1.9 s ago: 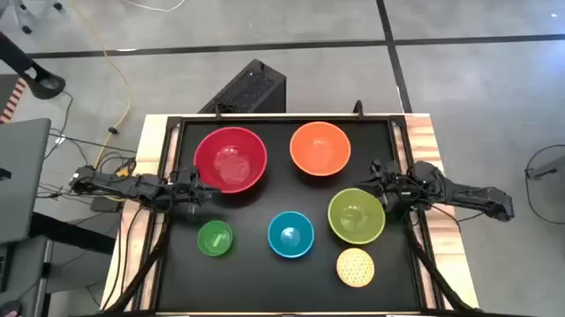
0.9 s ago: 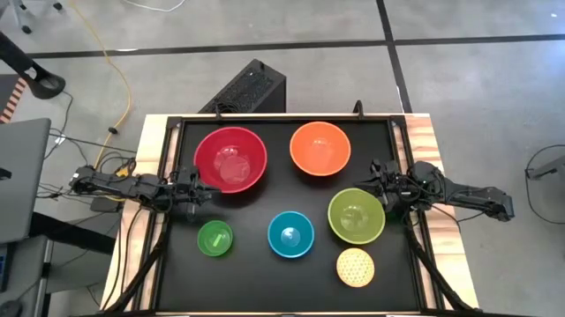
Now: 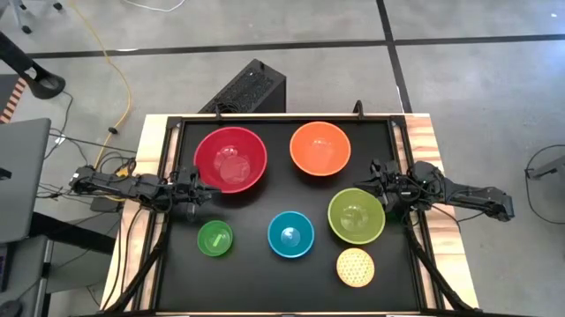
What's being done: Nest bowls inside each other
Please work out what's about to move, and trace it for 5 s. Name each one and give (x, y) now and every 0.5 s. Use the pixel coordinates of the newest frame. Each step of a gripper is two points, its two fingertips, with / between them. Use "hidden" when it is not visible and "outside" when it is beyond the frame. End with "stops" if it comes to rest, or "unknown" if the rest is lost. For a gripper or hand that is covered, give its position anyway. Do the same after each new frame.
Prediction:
orange bowl: (320, 149) (320, 149) (320, 149) (320, 149) (320, 149) (319, 149) (317, 150) (289, 137) (244, 142) (234, 159) (231, 163)
left gripper: (221, 189)/(221, 192) (219, 173)/(220, 176) (217, 161)/(218, 163) (216, 153)/(217, 156) (215, 153)/(216, 155) (205, 146)/(206, 149) (189, 136)/(190, 140) (187, 119)/(189, 123) (169, 107)/(182, 111) (172, 113)/(183, 118) (172, 116)/(184, 121)
right gripper: (355, 186)/(355, 183) (355, 186)/(355, 183) (358, 165)/(359, 162) (356, 148)/(359, 144) (345, 139)/(354, 131) (340, 136)/(349, 129) (338, 139)/(343, 135) (315, 129)/(319, 125) (269, 133)/(273, 129) (256, 147)/(260, 142) (251, 152)/(255, 147)

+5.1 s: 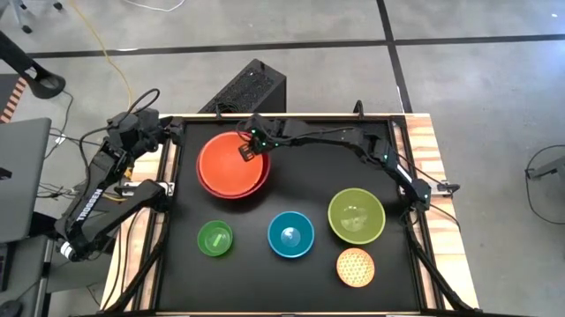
olive green bowl: (357, 216) (357, 216) (357, 216) (357, 216) (357, 216) (357, 216) (339, 206) (294, 180) (250, 155) (232, 158) (229, 161)
left gripper: (172, 116)/(184, 122) (172, 116)/(184, 122) (174, 118)/(185, 124) (179, 122)/(187, 129) (180, 124)/(189, 131) (180, 125)/(189, 132) (181, 127)/(189, 134) stops
right gripper: (251, 152)/(254, 148) (251, 153)/(261, 146) (276, 150)/(288, 143) (331, 184)/(344, 182) (363, 201)/(375, 193) (368, 201)/(377, 195) (353, 190)/(357, 186) (312, 168)/(316, 163) (271, 145)/(275, 141) (252, 148)/(256, 143) (249, 151)/(252, 146)

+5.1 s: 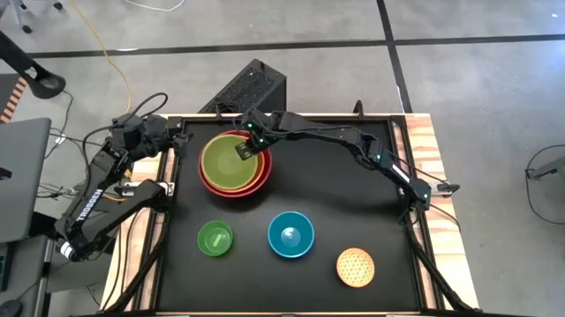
blue bowl: (290, 234) (290, 234) (290, 234) (290, 234) (290, 234) (290, 234) (290, 234) (289, 236) (288, 236) (262, 208) (236, 171)
left gripper: (184, 126)/(193, 135) (184, 126)/(193, 135) (184, 126)/(193, 135) (193, 133)/(201, 143) (212, 146)/(214, 157) (232, 164)/(233, 176) (233, 176)/(238, 181) (225, 163)/(230, 172) (212, 149)/(216, 163) (199, 140)/(206, 152) (194, 138)/(201, 149)
right gripper: (249, 151)/(252, 147) (248, 153)/(258, 146) (252, 151)/(262, 144) (273, 174)/(285, 169) (295, 210)/(309, 209) (294, 219)/(308, 215) (295, 224)/(305, 217) (295, 221)/(300, 217) (294, 220)/(298, 216) (274, 194)/(279, 191) (252, 162)/(256, 158)

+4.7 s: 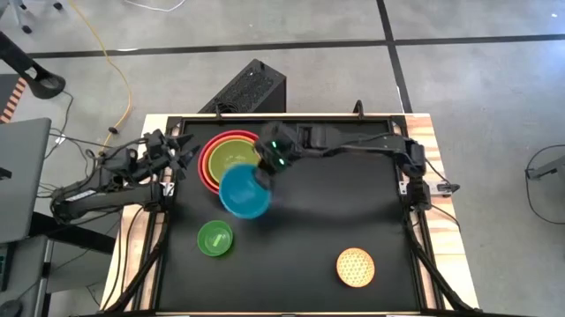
blue bowl: (245, 191) (230, 158) (233, 157) (233, 163) stops
right gripper: (261, 179)/(266, 175) (246, 151)/(250, 146) (246, 152)/(251, 148) (245, 157)/(251, 152) (246, 155)/(256, 149) (271, 176)/(282, 172) (296, 196)/(308, 195) (331, 227)/(343, 228) (355, 253)/(368, 250) (359, 260)/(371, 253) (360, 257)/(367, 252)

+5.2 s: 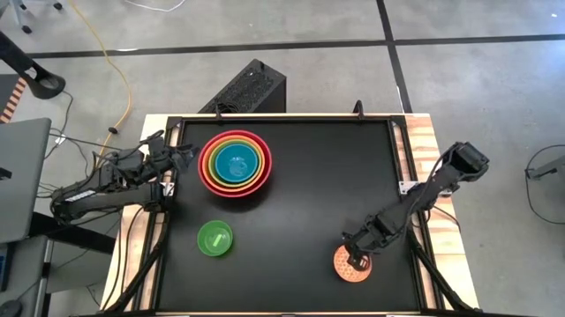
small perforated peach bowl: (352, 262) (332, 239) (259, 173) (247, 167) (236, 160) stops
left gripper: (192, 144)/(200, 148) (195, 146)/(202, 153) (196, 146)/(202, 154) (197, 147)/(203, 155) (198, 147)/(203, 156) (198, 147)/(203, 156) (198, 147)/(203, 156) (199, 148)/(204, 157) (200, 151)/(204, 161) (203, 162)/(206, 174) (203, 164)/(206, 175)
right gripper: (360, 254)/(365, 251) (343, 231)/(347, 227) (269, 168)/(274, 165) (258, 163)/(262, 159) (246, 158)/(251, 154) (246, 159)/(251, 155) (245, 159)/(251, 155) (244, 158)/(253, 151) (236, 181)/(247, 175) (230, 233)/(242, 228) (225, 241)/(237, 237)

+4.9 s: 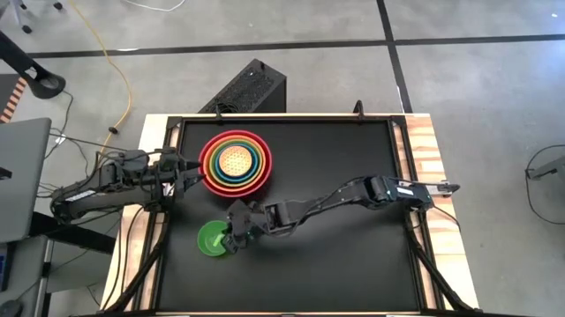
small bright green bowl: (215, 238) (215, 238) (199, 239) (181, 218) (182, 222) (183, 224) (183, 223) (184, 222) (185, 220) (190, 225) (209, 232)
left gripper: (203, 164)/(206, 175) (203, 164)/(206, 175) (203, 165)/(206, 176) (203, 171)/(205, 183) (200, 189)/(195, 203) (192, 209)/(179, 218) (186, 221)/(171, 222) (185, 221)/(171, 220) (184, 217)/(173, 217) (185, 218)/(178, 216) (201, 223)/(195, 219)
right gripper: (224, 241)/(237, 237) (227, 240)/(237, 237) (222, 236)/(230, 234) (214, 237)/(222, 233) (222, 253)/(230, 250) (232, 265)/(240, 262) (237, 270)/(245, 267) (236, 268)/(244, 265) (236, 263)/(244, 260) (239, 268)/(247, 264) (249, 282)/(257, 279)

